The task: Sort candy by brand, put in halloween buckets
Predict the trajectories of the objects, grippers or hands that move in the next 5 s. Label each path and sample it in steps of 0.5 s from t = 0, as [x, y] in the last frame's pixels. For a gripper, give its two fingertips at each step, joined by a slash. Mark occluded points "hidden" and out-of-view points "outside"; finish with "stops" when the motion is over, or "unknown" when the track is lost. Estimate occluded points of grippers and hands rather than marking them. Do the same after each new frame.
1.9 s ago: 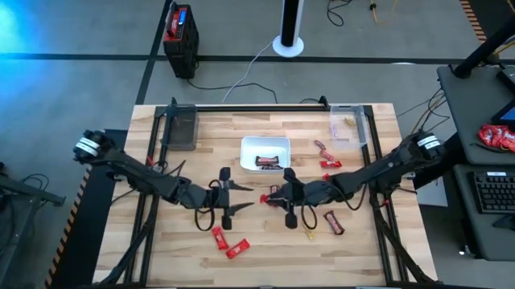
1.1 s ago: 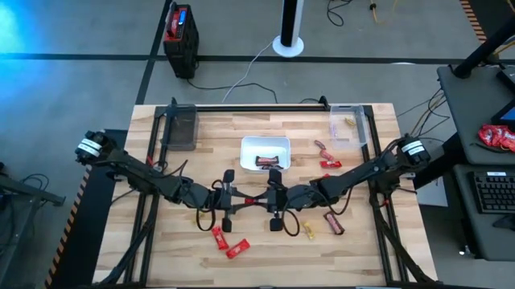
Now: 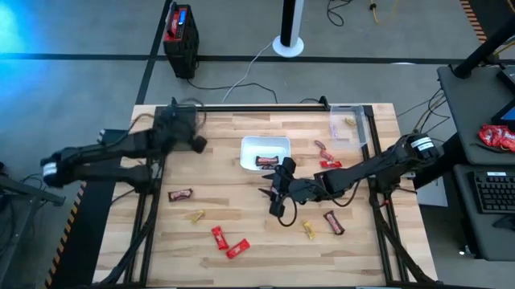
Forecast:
robot's left gripper: [193, 122]/[195, 123] [179, 117]/[182, 118] [184, 119]/[192, 123] [215, 149]/[218, 158] [220, 159]/[222, 169] [221, 159]/[223, 169] [223, 161]/[225, 170] [228, 162]/[231, 172] [229, 162]/[231, 172] [230, 163]/[232, 172] [227, 184]/[227, 193]
robot's right gripper: [259, 188]/[262, 178] [259, 188]/[262, 178] [263, 186]/[267, 177] [293, 187]/[300, 181] [308, 186]/[309, 177] [310, 186]/[309, 177] [308, 185]/[308, 185] [328, 153]/[328, 153] [344, 125]/[345, 125] [341, 124]/[346, 122] [311, 140]/[319, 135]

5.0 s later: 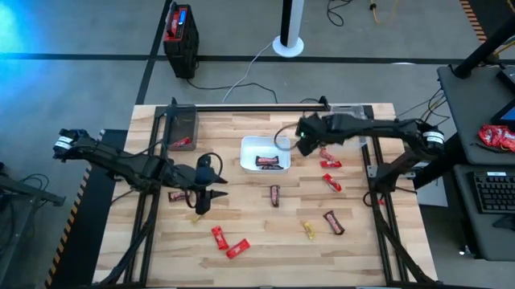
brown candy bar: [180, 194] [180, 194] [180, 194] [180, 196] [181, 197] [183, 197] hidden hidden [270, 157] [275, 160] [276, 160]
robot's left gripper: [227, 184]/[227, 193] [203, 186]/[206, 195] [183, 190]/[186, 198] [186, 189]/[188, 198] [189, 194]/[189, 195] [207, 189]/[207, 190] [253, 156]/[253, 156] [260, 150]/[260, 150] [266, 149]/[267, 152] [263, 145]/[264, 153] [253, 155]/[254, 164]
robot's right gripper: [311, 140]/[319, 135] [290, 162]/[295, 155] [287, 165]/[293, 157] [287, 165]/[292, 158] [286, 165]/[291, 158] [286, 165]/[291, 158] [289, 168]/[295, 161] [289, 170]/[294, 163] [288, 170]/[293, 163] [288, 170]/[293, 163] [291, 196]/[295, 189]

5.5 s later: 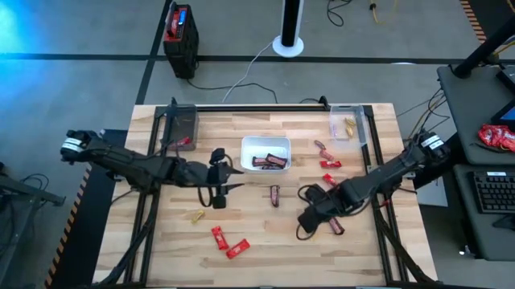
small yellow candy: [308, 230] hidden hidden hidden hidden hidden hidden [349, 141] stops
robot's left gripper: [243, 174]/[244, 183] [243, 178]/[243, 187] [242, 179]/[243, 188] [243, 180]/[243, 189] [246, 179]/[246, 189] [245, 180]/[245, 189] [244, 175]/[244, 185] [241, 174]/[242, 183] [224, 165]/[224, 175] [218, 163]/[219, 172] [219, 164]/[220, 173]
robot's right gripper: [309, 220]/[316, 214] [307, 232]/[313, 226] [307, 235]/[311, 231] [307, 231]/[307, 230] [307, 166]/[308, 165] [336, 127]/[337, 127] [342, 126]/[343, 125] [338, 125]/[344, 124] [311, 129]/[316, 125] [310, 141]/[313, 135] [315, 145]/[317, 139]

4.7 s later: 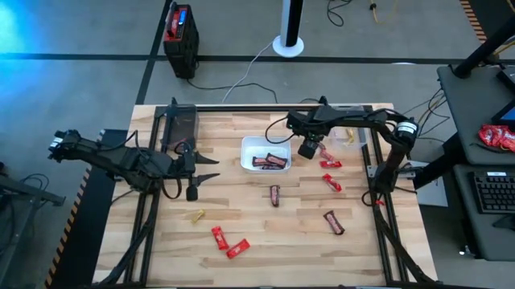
small pink candy: [319, 144] hidden hidden hidden hidden hidden hidden [337, 132] stops
robot's right gripper: [311, 143]/[314, 137] [318, 146]/[320, 140] [316, 147]/[319, 142] [317, 144]/[317, 144] [326, 118]/[326, 118] [338, 122]/[340, 121] [329, 131]/[335, 128] [319, 166]/[324, 162] [334, 185]/[340, 180] [331, 185]/[333, 184] [319, 186]/[319, 186]

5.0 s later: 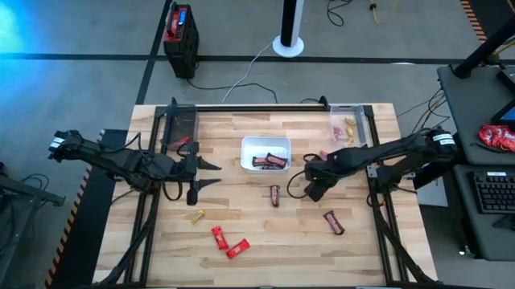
red candy bar: hidden hidden hidden [260, 211] [254, 198] [247, 185] [222, 156] [190, 124] hidden hidden [185, 128]
robot's left gripper: [221, 171]/[221, 180] [239, 187]/[237, 196] [251, 208]/[247, 218] [257, 206]/[253, 215] [256, 210]/[255, 212] [252, 200]/[252, 200] [212, 147]/[212, 147] [179, 121]/[179, 121] [172, 119]/[175, 120] [179, 121]/[186, 125] [214, 157]/[217, 166]
robot's right gripper: [319, 186]/[319, 186] [272, 198]/[272, 198] [261, 214]/[261, 213] [261, 215]/[261, 215] [261, 215]/[261, 215] [261, 209]/[259, 203] [262, 176]/[264, 168] [262, 172]/[264, 164] [263, 172]/[265, 164] [265, 174]/[268, 166] [270, 187]/[274, 182]

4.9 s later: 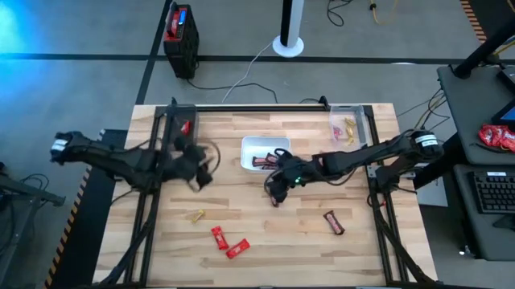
brown candy bar: [275, 196] hidden hidden hidden hidden [257, 159] [255, 161] stops
robot's left gripper: [210, 148]/[214, 156] [214, 168]/[217, 178] [213, 169]/[216, 178] [213, 167]/[216, 176] [215, 169]/[218, 178] [217, 182]/[218, 191] [206, 203]/[207, 211] [188, 210]/[192, 216] [193, 212]/[197, 219] [196, 214]/[199, 219] [213, 216]/[213, 217]
robot's right gripper: [267, 184]/[271, 179] [275, 196]/[280, 191] [273, 202]/[280, 197] [275, 202]/[276, 201] [268, 169]/[268, 168] [262, 154]/[264, 151] [265, 167]/[270, 160] [270, 174]/[274, 167] [272, 175]/[276, 167] [271, 175]/[276, 167] [267, 187]/[270, 179]

